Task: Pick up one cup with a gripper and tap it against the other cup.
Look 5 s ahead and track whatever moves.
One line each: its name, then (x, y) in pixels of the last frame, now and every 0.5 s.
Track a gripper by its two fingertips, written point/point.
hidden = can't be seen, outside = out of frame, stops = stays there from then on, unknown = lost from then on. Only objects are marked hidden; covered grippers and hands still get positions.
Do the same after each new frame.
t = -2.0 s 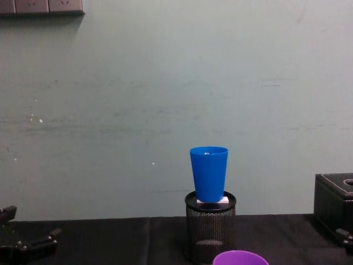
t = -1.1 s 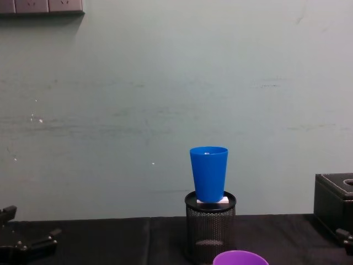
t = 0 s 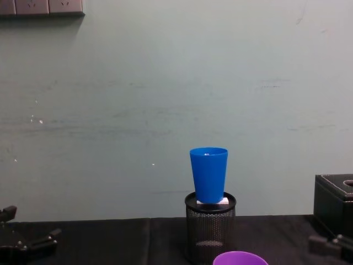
purple cup: (240, 259) (240, 259) (240, 259) (240, 259) (240, 259) (241, 259) (241, 257) (240, 242) (236, 193) (235, 181) (235, 181)
robot's right gripper: outside/(308, 246) outside/(280, 261) outside/(261, 257) outside/(249, 258) outside/(240, 255) outside/(239, 251) outside/(235, 255) (213, 251)/(234, 229) (209, 175)/(230, 158) (208, 163)/(230, 149) (209, 163)/(230, 149)

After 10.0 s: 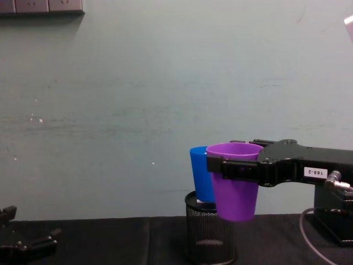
purple cup: (235, 181) (235, 181) (235, 181) (235, 181) (236, 182) (237, 182) (233, 181) (227, 174) (216, 171) (217, 168) (216, 162)
robot's right gripper: (209, 164)/(230, 149) (209, 164)/(230, 149) (209, 164)/(230, 149) (209, 164)/(230, 149) (209, 164)/(231, 150) (216, 163)/(241, 153) (207, 167)/(233, 157) (205, 158)/(230, 149) (194, 153)/(219, 145) (195, 152)/(220, 144) (194, 146)/(219, 138)

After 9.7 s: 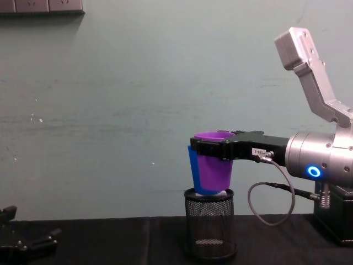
purple cup: (215, 160) (215, 160) (215, 169) (216, 184) (217, 199) (228, 228) (237, 251) (239, 255) (239, 257) stops
robot's right gripper: (193, 144)/(218, 137) (193, 144)/(218, 137) (193, 144)/(218, 137) (189, 147)/(215, 139) (192, 180)/(219, 169) (203, 221)/(232, 207) (209, 255)/(238, 237) (210, 263)/(240, 244) outside/(240, 246) outside/(244, 243) (217, 204)/(259, 186)

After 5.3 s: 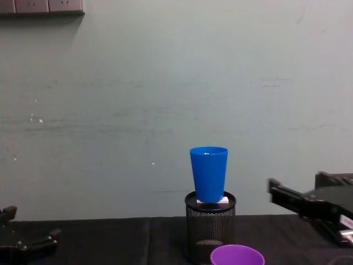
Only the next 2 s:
robot's right gripper: (272, 186)/(319, 178) (304, 208)/outside stops

